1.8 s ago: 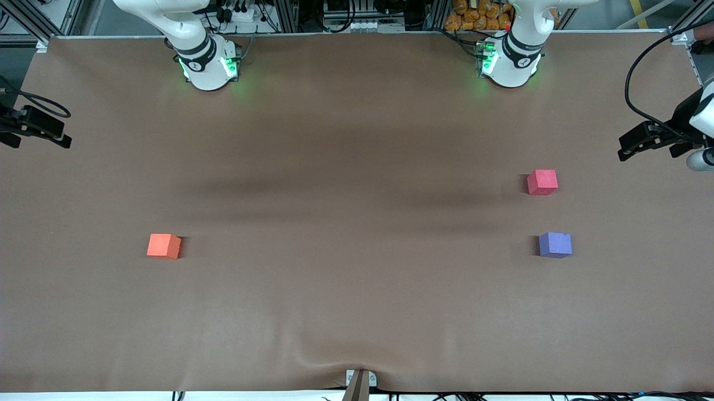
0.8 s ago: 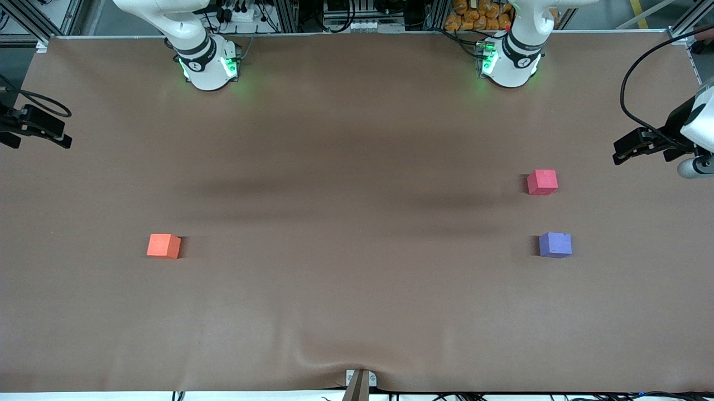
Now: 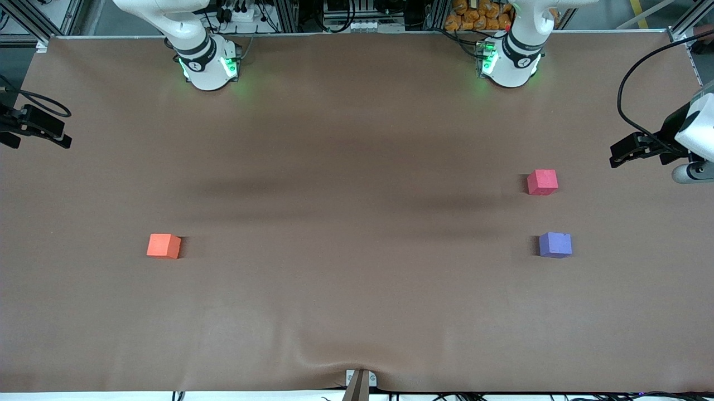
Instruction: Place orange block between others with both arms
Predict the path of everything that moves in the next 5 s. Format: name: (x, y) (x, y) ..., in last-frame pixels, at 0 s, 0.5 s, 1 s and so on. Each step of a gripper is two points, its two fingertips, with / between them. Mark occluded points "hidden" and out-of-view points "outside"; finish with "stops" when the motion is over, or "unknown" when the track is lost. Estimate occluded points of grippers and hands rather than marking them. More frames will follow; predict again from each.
orange block: (164, 246) (164, 246) (164, 246) (164, 246) (164, 246) (164, 246) (164, 246) (164, 246) (165, 250) (207, 239) (281, 217)
robot's left gripper: (614, 164)/(660, 161) (614, 165)/(660, 161) (612, 166)/(658, 163) (610, 168)/(655, 164) (609, 169)/(654, 165) (608, 169)/(653, 166) (607, 171)/(651, 167) stops
robot's right gripper: (22, 144)/(69, 144) (38, 156)/(83, 155) (74, 205)/(113, 205) (103, 228)/(138, 227) (127, 240)/(159, 239) (137, 241)/(169, 239) (143, 243)/(174, 242) (149, 246)/(177, 244) (156, 248)/(173, 247) (182, 244)/(200, 239) (273, 214)/(289, 203)

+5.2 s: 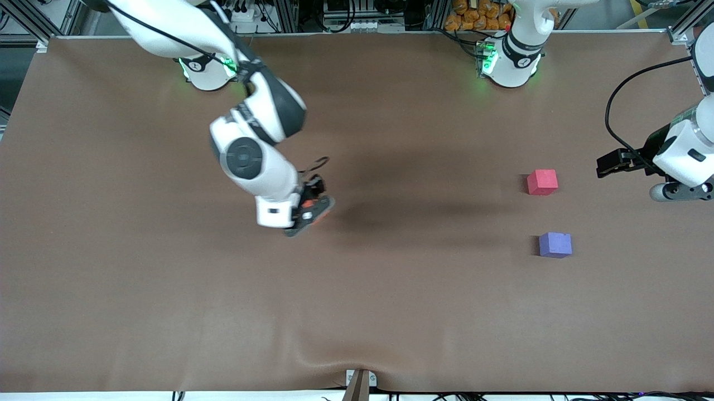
orange block: (310, 208) hidden (334, 222) stops
robot's left gripper: (600, 174)/(644, 171) (599, 175)/(643, 172) (599, 175)/(642, 172) (598, 175)/(642, 172) (597, 175)/(641, 173) (596, 176)/(640, 173) (592, 187)/(636, 185) (548, 203)/(591, 204) (485, 215)/(525, 213) (429, 222)/(467, 222) (391, 225)/(427, 224)
robot's right gripper: (303, 212)/(318, 199) (337, 214)/(349, 200) (326, 225)/(335, 211) (326, 227)/(332, 212) (332, 233)/(342, 207) (318, 233)/(333, 205) (246, 241)/(273, 214) (174, 259)/(207, 238) (141, 268)/(177, 252) (130, 271)/(168, 258) (112, 274)/(152, 262)

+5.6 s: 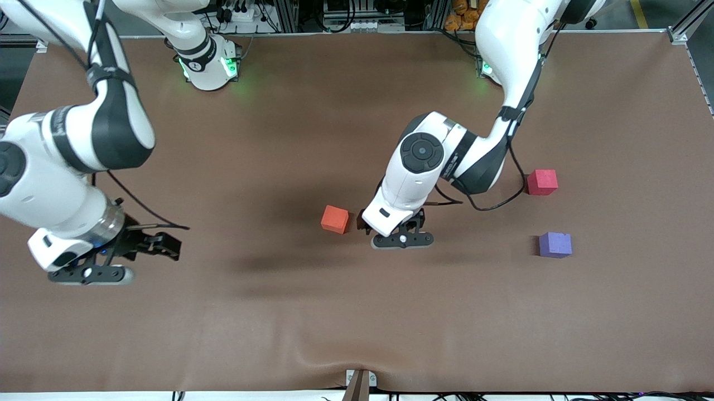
orange block: (335, 219) (335, 219) (335, 219) (335, 219) (335, 219) (336, 221) (346, 226) (391, 233) (440, 232) (489, 220) (538, 209)
robot's left gripper: (368, 231)/(402, 230) (346, 236)/(378, 233) (329, 226)/(360, 224) (321, 221)/(351, 222) (316, 213)/(345, 220) (322, 215)/(350, 221) (331, 224)/(350, 227) (377, 240)/(397, 240) (423, 236)/(443, 233) (476, 211)/(496, 208) (523, 206)/(543, 203)
robot's right gripper: (135, 257)/(176, 257) (139, 247)/(179, 249) (115, 219)/(157, 222) (66, 168)/(110, 177) (57, 156)/(101, 166) (59, 156)/(103, 166) (60, 155)/(103, 165) (59, 146)/(101, 156) (35, 119)/(79, 128) (29, 116)/(74, 123) (27, 112)/(72, 119)

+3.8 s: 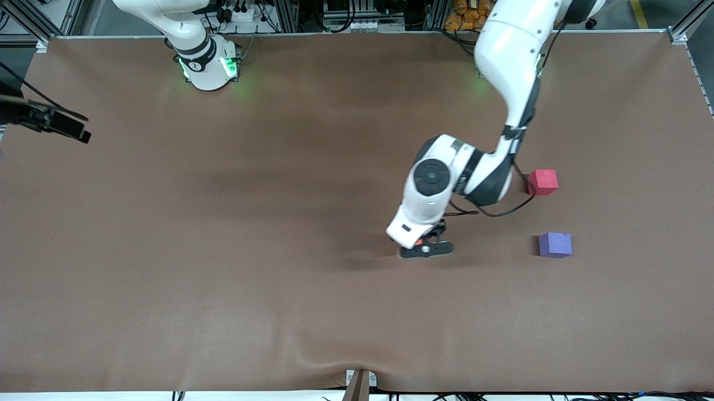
orange block: (423, 236) (472, 225) (521, 213) (560, 205) (558, 205) (557, 209) (556, 210) (553, 212) stops
robot's left gripper: (403, 241)/(423, 238) (464, 221)/(484, 218) (499, 203)/(519, 200) (553, 206)/(574, 205) (546, 205)/(566, 205) (548, 209)/(568, 209) (547, 211)/(567, 211) (544, 212)/(564, 212) (541, 213)/(560, 214) (537, 215)/(566, 216) (552, 227)/(586, 228)
robot's right gripper: (45, 128)/(88, 138) (31, 117)/(75, 125) (26, 112)/(71, 119) (25, 114)/(71, 117) (27, 121)/(74, 122) (43, 134)/(89, 134) (38, 142)/(84, 142) (45, 153)/(90, 153) (36, 156)/(79, 159) (38, 157)/(82, 159) (43, 158)/(87, 160)

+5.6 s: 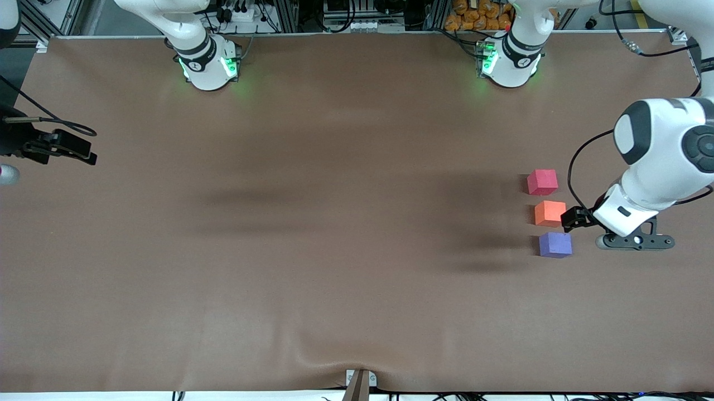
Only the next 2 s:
robot's left gripper: (567, 230)/(605, 230) (574, 207)/(617, 207) (601, 156)/(649, 154) (630, 118)/(681, 115) (633, 135)/(685, 131)

